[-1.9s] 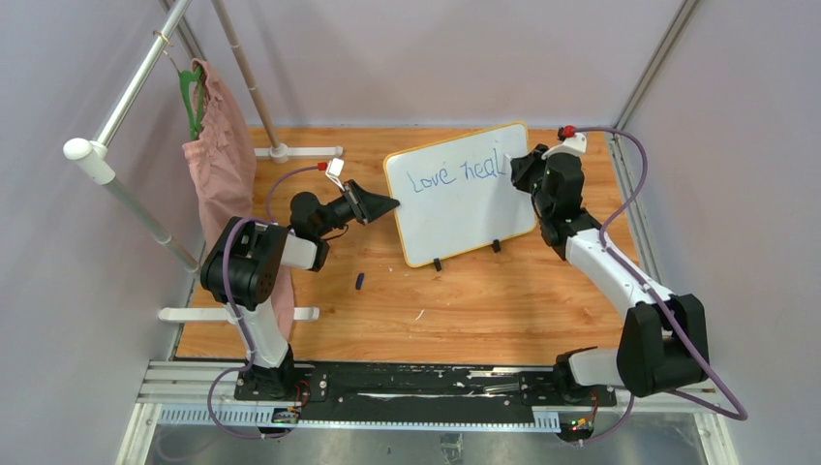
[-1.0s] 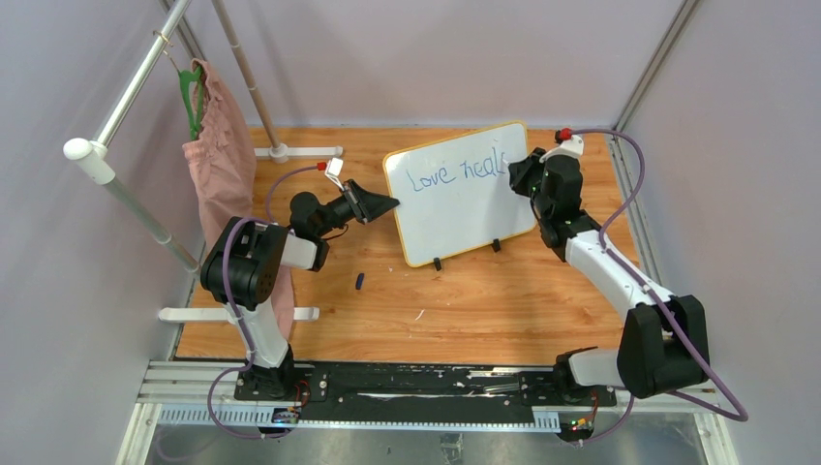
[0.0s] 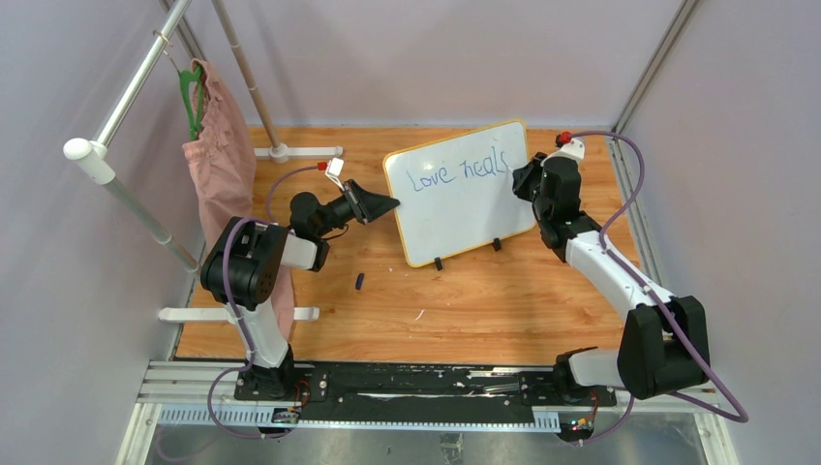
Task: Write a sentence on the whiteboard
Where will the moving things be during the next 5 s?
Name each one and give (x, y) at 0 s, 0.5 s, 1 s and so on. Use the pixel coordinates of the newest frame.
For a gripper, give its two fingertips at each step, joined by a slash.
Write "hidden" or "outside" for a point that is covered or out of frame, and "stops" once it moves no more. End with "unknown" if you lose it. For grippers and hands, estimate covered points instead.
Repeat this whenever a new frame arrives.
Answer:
white marker pen: (516, 173) (512, 176) (520, 169) (484, 199) (440, 235) (441, 235) (438, 236) (432, 241) (430, 245) (430, 242) (430, 235)
robot's right gripper: (517, 172)/(519, 173) (512, 174)/(515, 175) (518, 170)/(521, 171) (476, 200)/(479, 200) (438, 234)/(441, 232) (440, 232)/(443, 231) (436, 234)/(438, 232) (431, 238)/(433, 237) (431, 246)/(434, 244) (435, 240)/(438, 239) (432, 232)/(435, 230)

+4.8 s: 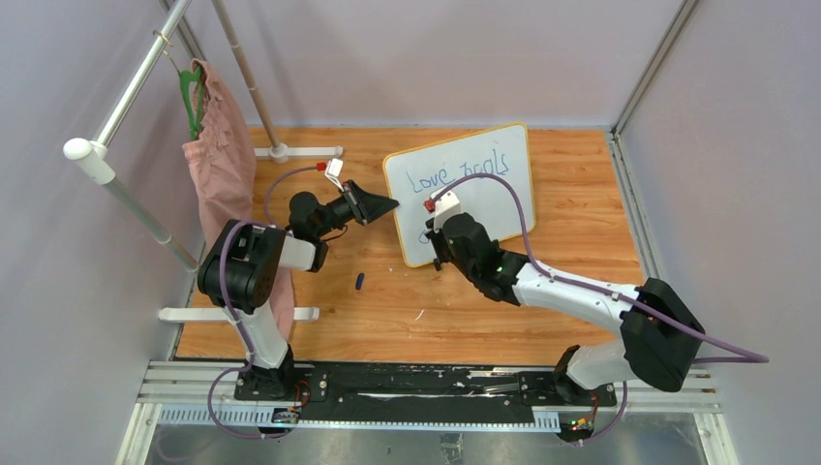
white marker pen: (430, 235) (430, 236) (430, 239) (434, 238) (443, 227) (452, 217) (446, 218) (442, 220) (442, 221) (444, 235) (450, 241)
robot's right gripper: (433, 233)/(435, 231) (432, 232)/(435, 231) (435, 238)/(438, 236) (437, 242)/(440, 240) (443, 229)/(445, 228) (454, 213)/(457, 212) (443, 218)/(445, 217) (443, 217)/(445, 216) (441, 217)/(444, 216) (444, 232)/(446, 231) (450, 239)/(452, 238)

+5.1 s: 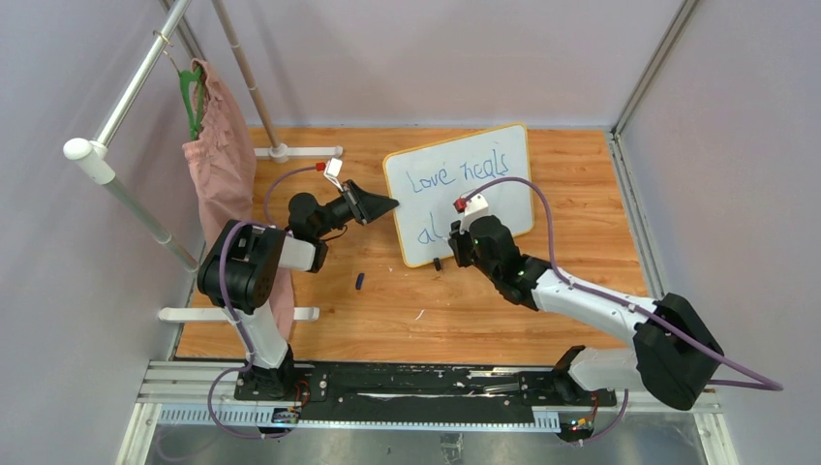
white marker pen: (452, 241) (449, 224) (448, 217) (448, 218) (449, 228) (456, 235) (463, 240) (474, 232) (486, 241) (483, 248) (472, 245)
robot's right gripper: (451, 240)/(454, 238) (450, 220)/(453, 219) (449, 213)/(452, 212) (448, 214)/(451, 213) (450, 225)/(453, 224) (455, 236)/(457, 235) (465, 236)/(467, 235) (475, 226)/(478, 225) (493, 243)/(495, 242) (484, 246)/(487, 245) (473, 241)/(476, 241)

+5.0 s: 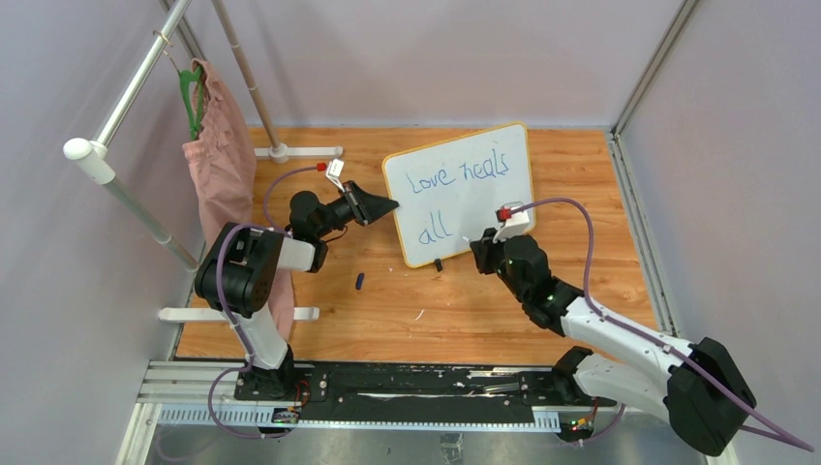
white marker pen: (472, 245) (466, 239) (467, 239) (467, 240) (467, 240) (467, 239) (478, 235) (491, 250) (493, 256) (495, 263) (495, 265)
robot's left gripper: (396, 202)/(397, 202) (397, 202)/(397, 202) (397, 202)/(397, 202) (397, 202)/(397, 202) (396, 202)/(397, 202) (396, 202)/(397, 202) (395, 204)/(398, 204) (386, 208)/(395, 208) (323, 221)/(353, 214) (332, 261)/(363, 252) (342, 271)/(366, 273)
robot's right gripper: (473, 242)/(476, 241) (467, 237)/(470, 236) (468, 235)/(471, 235) (468, 237)/(471, 237) (468, 237)/(470, 236) (468, 236)/(470, 236) (480, 233)/(483, 233) (495, 249)/(497, 248) (501, 260)/(503, 259) (498, 265)/(500, 263) (498, 266)/(500, 265)

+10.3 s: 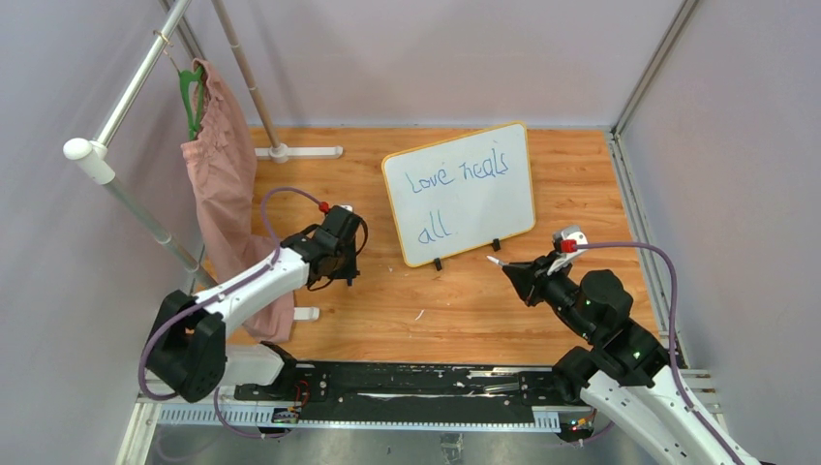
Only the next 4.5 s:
white marker pen: (502, 265) (488, 243) (475, 221) (462, 200) (480, 188) (466, 199) (435, 228) (444, 224) (454, 220) (458, 221)
blue marker cap: (350, 279) (360, 246) (370, 212) (380, 179) (374, 164) (373, 166) (370, 180) (371, 186) (373, 192) (377, 198)
robot's left gripper: (347, 272)/(352, 271) (341, 249)/(346, 248) (368, 210)/(372, 210) (375, 170)/(377, 170) (372, 149)/(371, 149) (366, 155)/(365, 156) (363, 169)/(362, 170) (367, 181)/(365, 182) (369, 182)/(368, 183) (374, 191)/(373, 191)
robot's right gripper: (506, 264)/(509, 263) (506, 260)/(509, 259) (487, 235)/(490, 234) (464, 202)/(466, 200) (479, 190)/(481, 187) (478, 199)/(481, 197) (434, 230)/(437, 226) (442, 229)/(445, 226) (456, 222)/(459, 219) (476, 218)/(479, 215)

